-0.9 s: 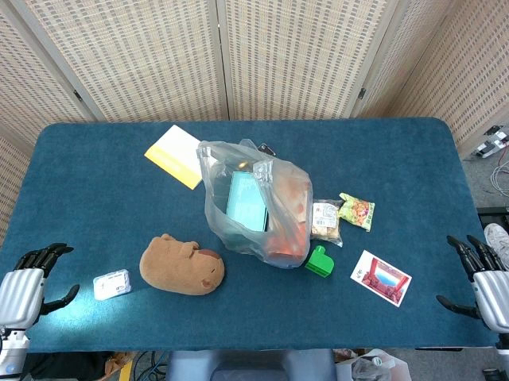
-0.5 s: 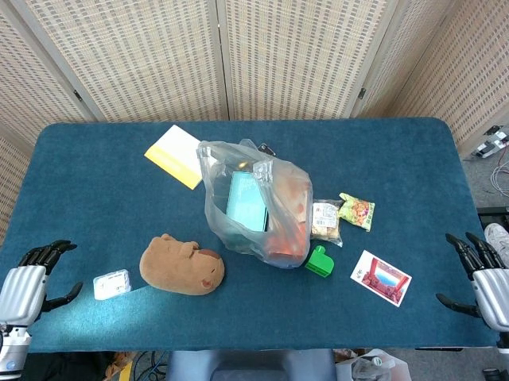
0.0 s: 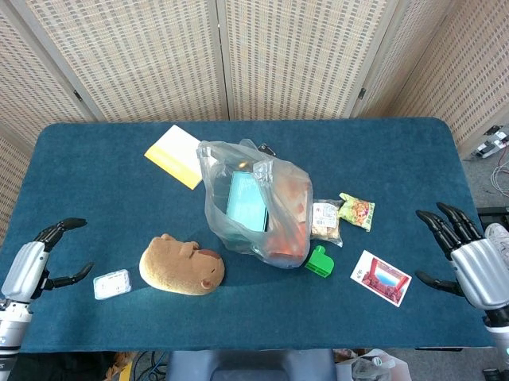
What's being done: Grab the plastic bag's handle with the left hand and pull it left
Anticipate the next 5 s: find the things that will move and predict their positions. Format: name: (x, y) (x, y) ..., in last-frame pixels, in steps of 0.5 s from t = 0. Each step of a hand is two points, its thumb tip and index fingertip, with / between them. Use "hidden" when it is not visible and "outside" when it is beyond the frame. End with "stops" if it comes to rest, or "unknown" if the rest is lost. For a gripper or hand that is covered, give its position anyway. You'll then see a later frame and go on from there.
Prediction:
left robot hand: (92, 264)/(87, 222) (108, 212)/(129, 185) (127, 193)/(173, 170) (157, 172)/(199, 167) (177, 164)/(221, 167) (188, 156)/(232, 164) (191, 154)/(233, 164) (194, 154)/(238, 167) (203, 155)/(246, 171) (213, 153)/(251, 170) (210, 152)/(249, 162)
right robot hand: (416, 273)/(417, 212) (384, 235)/(381, 170) (351, 208)/(341, 145) (299, 183)/(277, 121) (275, 181)/(240, 121) (255, 176)/(214, 123) (246, 173)/(204, 120) (239, 173)/(196, 114) (234, 174)/(188, 112) (230, 175)/(181, 114) (228, 179)/(178, 120)

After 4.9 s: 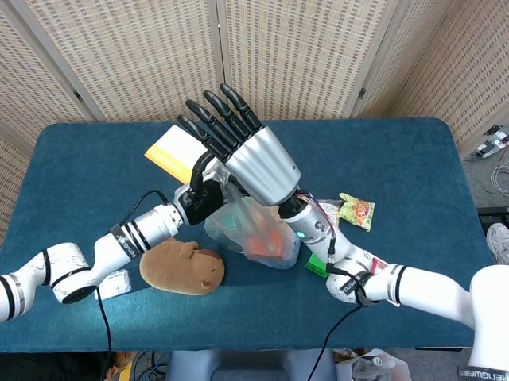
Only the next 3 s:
clear plastic bag with groceries: (252, 214) (250, 212) (250, 210) (246, 207) (231, 206) (211, 204) (209, 200)
brown capybara plush toy: (181, 266) (181, 266) (181, 266) (180, 268) (177, 276) (173, 286) (172, 286)
left robot hand: (212, 152)/(250, 164) (205, 148)/(244, 157) (197, 138)/(237, 145) (191, 137)/(236, 138) (194, 147)/(221, 141) (193, 146)/(202, 141) (188, 136)/(196, 134)
right robot hand: (228, 178)/(177, 117) (228, 185)/(180, 133) (246, 191)/(203, 144) (301, 200)/(270, 155) (365, 236)/(343, 186) (403, 274)/(386, 220) (419, 292)/(409, 236)

